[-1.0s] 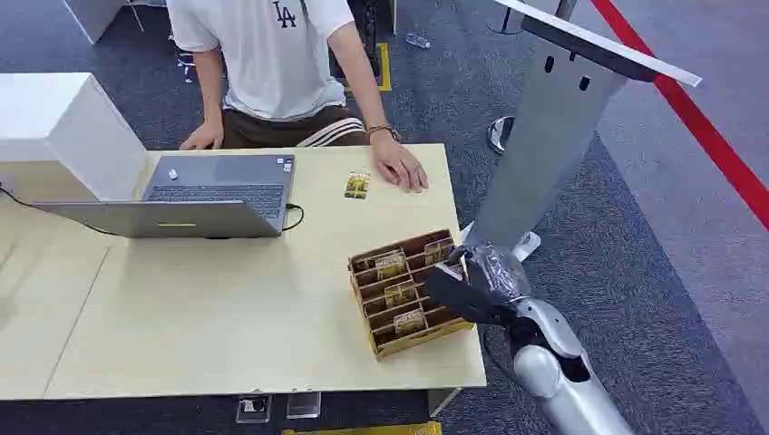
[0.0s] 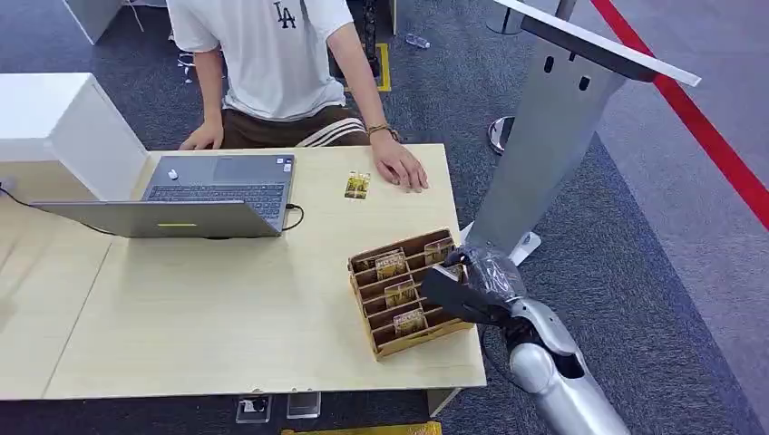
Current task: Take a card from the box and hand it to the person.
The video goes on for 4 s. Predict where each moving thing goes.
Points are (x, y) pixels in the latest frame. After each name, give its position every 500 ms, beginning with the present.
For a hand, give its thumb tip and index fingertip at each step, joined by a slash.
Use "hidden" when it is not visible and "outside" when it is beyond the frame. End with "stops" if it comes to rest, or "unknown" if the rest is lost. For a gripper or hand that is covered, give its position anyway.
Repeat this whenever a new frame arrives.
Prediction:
yellow printed card: (448, 274) (448, 274) (447, 273) (443, 261) (472, 225) (487, 196) (445, 181) (399, 175) (386, 180)
robot hand: (457, 278)/(447, 264) (456, 278)/(450, 266) (455, 276)/(450, 267) (456, 264)/(452, 252) (498, 230)/(498, 216) (518, 208)/(518, 195) (464, 193)/(463, 183) (408, 187)/(406, 177) (392, 195)/(390, 181)
human hand on the right: (395, 183)/(407, 190) (395, 183)/(407, 191) (395, 183)/(407, 191) (395, 183)/(407, 191) (395, 183)/(407, 191) (398, 198)/(409, 204) (404, 177)/(409, 193) (411, 145)/(406, 176) (412, 141)/(400, 181)

